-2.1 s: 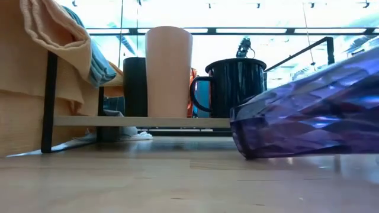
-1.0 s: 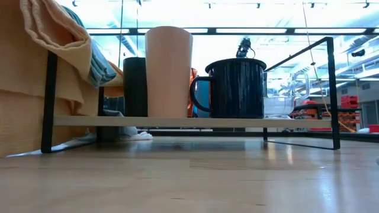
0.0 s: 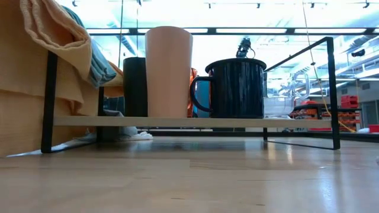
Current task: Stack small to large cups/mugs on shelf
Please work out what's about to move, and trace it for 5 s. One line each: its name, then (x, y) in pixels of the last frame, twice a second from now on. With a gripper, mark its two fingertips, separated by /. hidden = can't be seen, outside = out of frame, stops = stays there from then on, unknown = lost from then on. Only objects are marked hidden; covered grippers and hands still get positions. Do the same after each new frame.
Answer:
purple faceted tumbler: hidden hidden hidden (228, 30) (218, 18) (256, 46) (294, 74) (286, 67) (281, 64) (290, 71) (299, 79)
robot's right gripper: outside outside outside outside outside outside (338, 37)/(338, 37) (329, 21)/(329, 21) (328, 22)/(328, 22) (363, 42)/(354, 43) (352, 22)/(335, 24)

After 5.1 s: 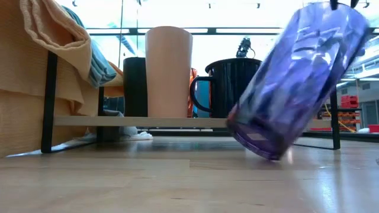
purple faceted tumbler: (301, 80) (312, 113) (312, 120) stops
robot's right gripper: (351, 18)/(333, 21) (371, 11)/(352, 16) outside outside outside outside outside outside outside outside (377, 64)/(376, 66)

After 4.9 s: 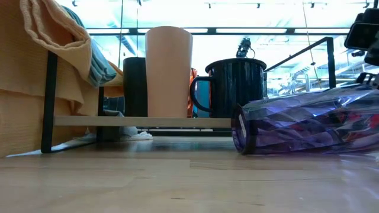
purple faceted tumbler: (312, 120) (312, 120) (312, 120) (312, 120) (312, 120) (311, 120) (316, 116) (326, 80) (329, 36) hidden hidden
robot's right gripper: (371, 58)/(370, 59) (365, 78)/(365, 80) outside (361, 76)/(362, 99) (342, 83)/(345, 106) (337, 92)/(341, 115) (333, 99)/(334, 104) outside outside outside outside

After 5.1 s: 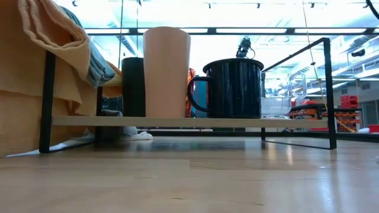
purple faceted tumbler: hidden (133, 3) (140, 10) (134, 8) (136, 9) (136, 9) (136, 9) (138, 10) (140, 11) (142, 12) (143, 13)

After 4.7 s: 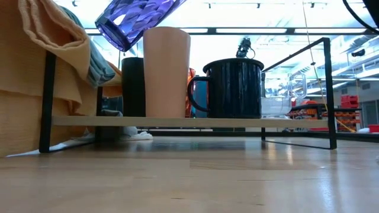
purple faceted tumbler: (142, 12) (143, 14) (141, 12) (140, 11) (138, 11) (135, 10) (134, 9) (135, 9) (136, 9) (136, 8) (132, 7)
robot's right gripper: outside outside outside outside outside outside outside outside (182, 0)/(181, 0) (183, 2)/(183, 2) outside

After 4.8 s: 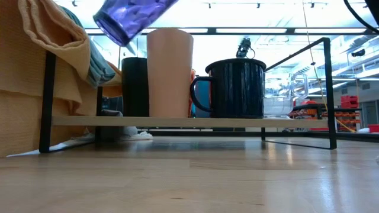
purple faceted tumbler: (137, 8) (124, 4) (108, 1) (114, 2) (180, 24) (220, 46) (227, 54) (237, 59) (253, 74) (244, 68) (246, 70)
robot's right gripper: outside outside outside outside outside (272, 13)/(272, 13) (271, 17)/(270, 17) (288, 14)/(287, 14) (296, 36)/(295, 36) (292, 30)/(291, 30) (292, 33)/(285, 32)

